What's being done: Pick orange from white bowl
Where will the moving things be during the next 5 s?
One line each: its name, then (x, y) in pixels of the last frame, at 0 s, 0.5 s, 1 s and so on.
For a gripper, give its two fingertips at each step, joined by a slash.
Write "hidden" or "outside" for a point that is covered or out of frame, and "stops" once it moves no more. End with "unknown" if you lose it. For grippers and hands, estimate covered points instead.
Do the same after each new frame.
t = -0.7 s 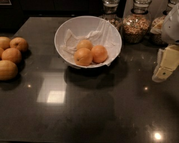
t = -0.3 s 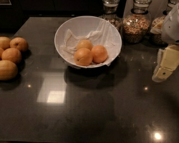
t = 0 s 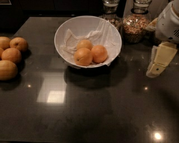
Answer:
robot gripper: (150, 75)/(146, 28) (134, 68)/(129, 24) (126, 66)/(121, 24) (119, 67)/(117, 26) (110, 66)/(111, 29) (105, 63)/(107, 31) (103, 59)/(104, 32) (101, 57)/(102, 34) (100, 58)/(102, 36) (99, 59)/(100, 38) (96, 61)/(98, 41)

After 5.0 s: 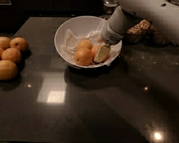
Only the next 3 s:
orange: (99, 54) (99, 54) (99, 53) (99, 54) (102, 48) (106, 39) (110, 30)
orange: (83, 57) (83, 57) (83, 57) (83, 57) (84, 57) (86, 58) (88, 58)
robot gripper: (96, 61)/(98, 41) (96, 63)/(97, 43) (96, 63)/(97, 45) (96, 63)/(97, 45) (100, 57)/(100, 39) (104, 49)/(104, 30) (109, 41)/(108, 21)

